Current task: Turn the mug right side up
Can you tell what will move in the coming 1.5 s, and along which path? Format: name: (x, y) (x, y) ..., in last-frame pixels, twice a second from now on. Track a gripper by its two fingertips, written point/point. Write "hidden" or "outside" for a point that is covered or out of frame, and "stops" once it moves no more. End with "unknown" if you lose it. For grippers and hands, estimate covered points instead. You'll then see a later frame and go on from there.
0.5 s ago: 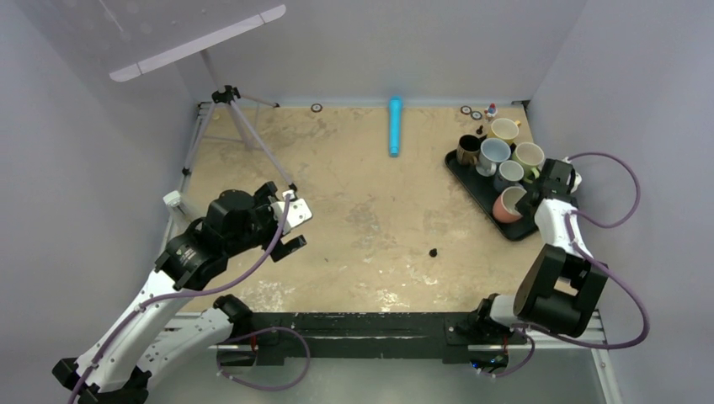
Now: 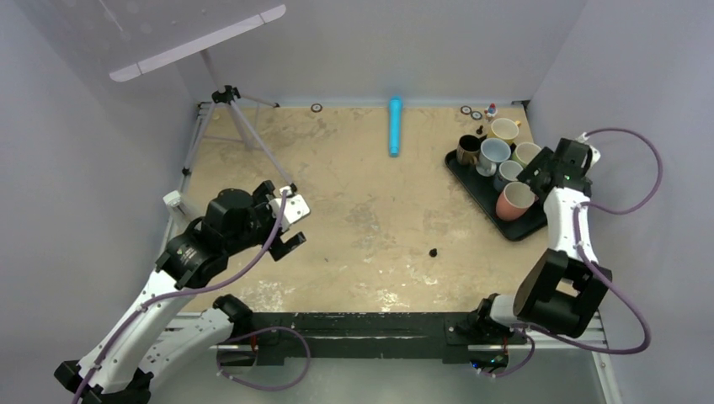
robot's left gripper: (279, 202)/(299, 235) (255, 215)/(287, 225) (236, 215)/(269, 213) (226, 217)/(259, 211)
robot's right gripper: (527, 180)/(552, 200) (462, 150)/(496, 149) (458, 190)/(491, 187) (460, 196)/(493, 194)

